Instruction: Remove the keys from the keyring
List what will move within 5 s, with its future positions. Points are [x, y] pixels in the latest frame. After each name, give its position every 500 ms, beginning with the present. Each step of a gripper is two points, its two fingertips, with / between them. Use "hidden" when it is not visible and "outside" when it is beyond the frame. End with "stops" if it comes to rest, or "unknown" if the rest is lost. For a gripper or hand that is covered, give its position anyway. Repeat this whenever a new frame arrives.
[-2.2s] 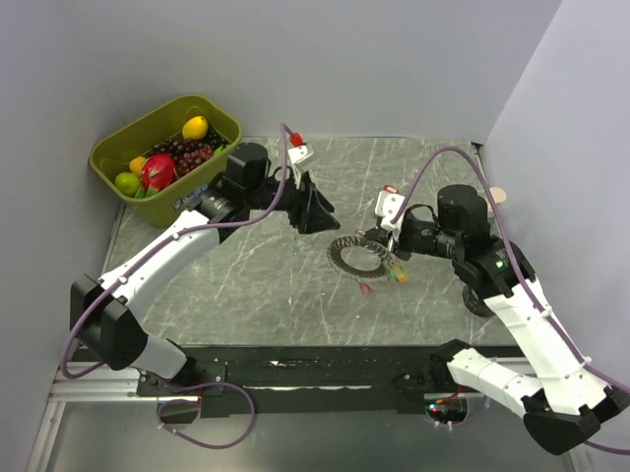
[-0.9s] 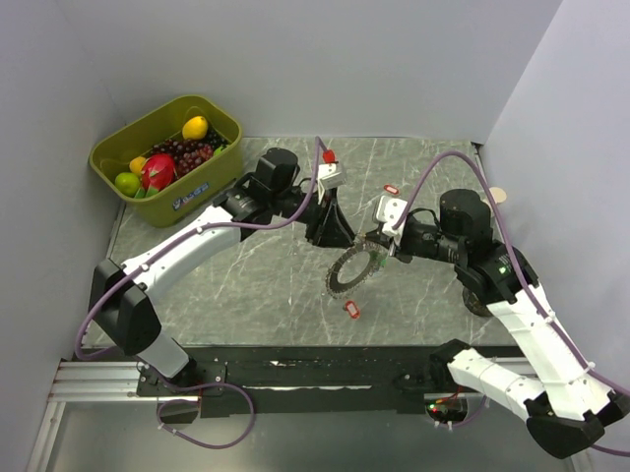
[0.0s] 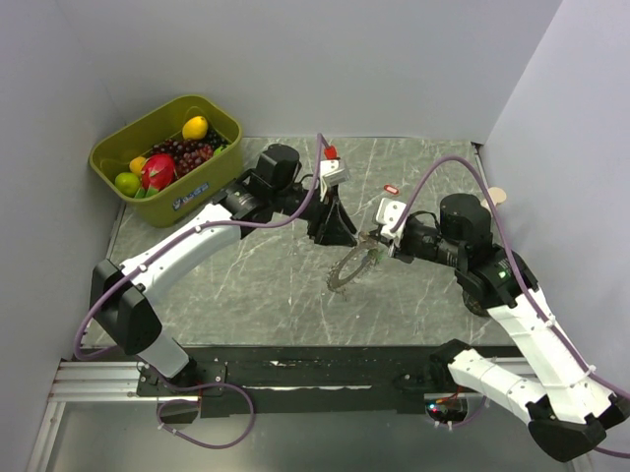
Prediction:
metal disc keyring with colored tags: [353, 265] [357, 263] [359, 255] [357, 251] [354, 250] [357, 256] [358, 259] [356, 263] stops
robot's left gripper: [356, 232]/[357, 244] [355, 229]/[357, 247] [355, 225]/[358, 245] [350, 212]/[359, 233] [356, 233]/[358, 244] [357, 239]/[357, 239] [355, 239]/[355, 239] [352, 242]/[352, 242] stops

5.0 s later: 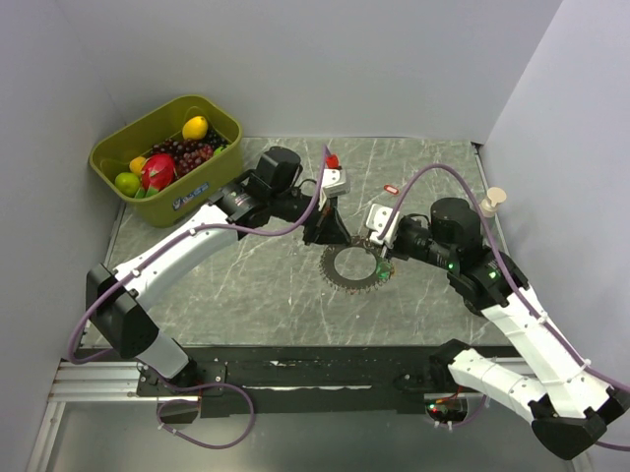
metal disc keyring with colored tags: [354, 265] [353, 267] [353, 268] [352, 268] [351, 272] stops
robot's right gripper: [371, 230]/[372, 226] [375, 228]/[378, 220] [369, 239]/[370, 232] [359, 242]/[359, 239] [361, 238]/[361, 238] [367, 242]/[367, 242] [368, 245]/[369, 242] [363, 247]/[363, 243] [358, 251]/[359, 245] [359, 246]/[359, 246] [362, 243]/[362, 243]

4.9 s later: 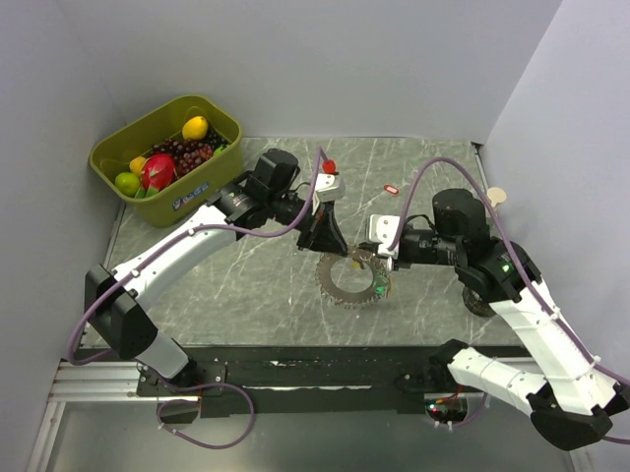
metal disc keyring with colored tags: [351, 276] [349, 274] [348, 274] [348, 273] [346, 271] [345, 276] [345, 283] stops

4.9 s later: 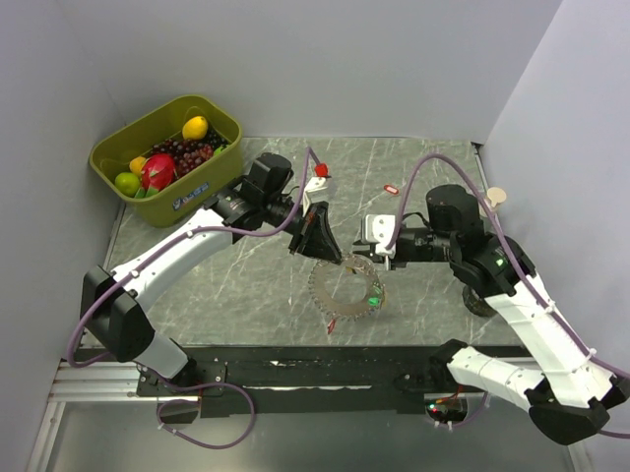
robot's right gripper: [353, 251]/[354, 245] [355, 254]/[355, 247] [355, 258]/[355, 250] [353, 257]/[353, 249] [352, 254]/[352, 250] [354, 249]/[354, 249] [364, 244]/[364, 244] [361, 247]/[361, 245] [359, 252]/[359, 244] [357, 266]/[356, 252] [351, 265]/[351, 252]

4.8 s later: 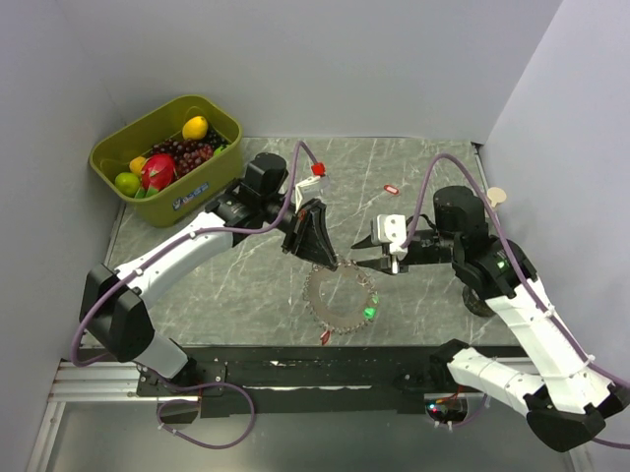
metal disc keyring with colored tags: [341, 296] [339, 298] [341, 294] [345, 286] [352, 258] [355, 261] [358, 264] [360, 267] [358, 272] [356, 264] [362, 257]
robot's left gripper: [336, 267]/[336, 267] [336, 268]/[336, 268] [338, 264]/[338, 264] [340, 258]/[335, 265] [342, 234]/[338, 255] [345, 225]/[345, 248] [354, 242]/[353, 254] [355, 245]/[354, 252] [355, 247]/[352, 257] [355, 242]/[351, 259] [353, 241]/[350, 256]
robot's right gripper: [352, 263]/[351, 248] [349, 263]/[349, 263] [353, 256]/[353, 256] [358, 255]/[358, 255] [365, 243]/[365, 243] [367, 238]/[367, 238] [365, 244]/[365, 244] [365, 247]/[365, 247] [364, 249]/[364, 249] [365, 245]/[365, 245] [368, 237]/[368, 237]

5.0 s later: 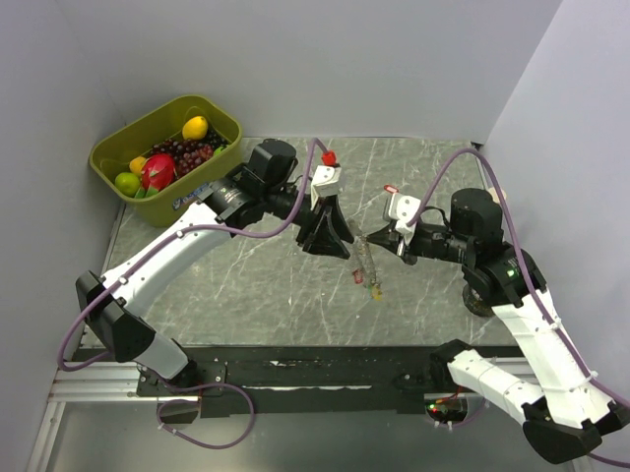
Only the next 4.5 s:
metal disc keyring with colored tags: [363, 257] [359, 265] [356, 263] [359, 259] [359, 259] [358, 261] [358, 265] [358, 268] [353, 273] [355, 265]
robot's right gripper: [368, 237]/[368, 237] [366, 241]/[366, 241] [366, 245]/[366, 245] [368, 242]/[368, 242] [368, 241]/[368, 241] [367, 242]/[367, 242] [366, 250]/[366, 250] [365, 248]/[365, 248] [363, 251]/[363, 251] [366, 247]/[366, 247]

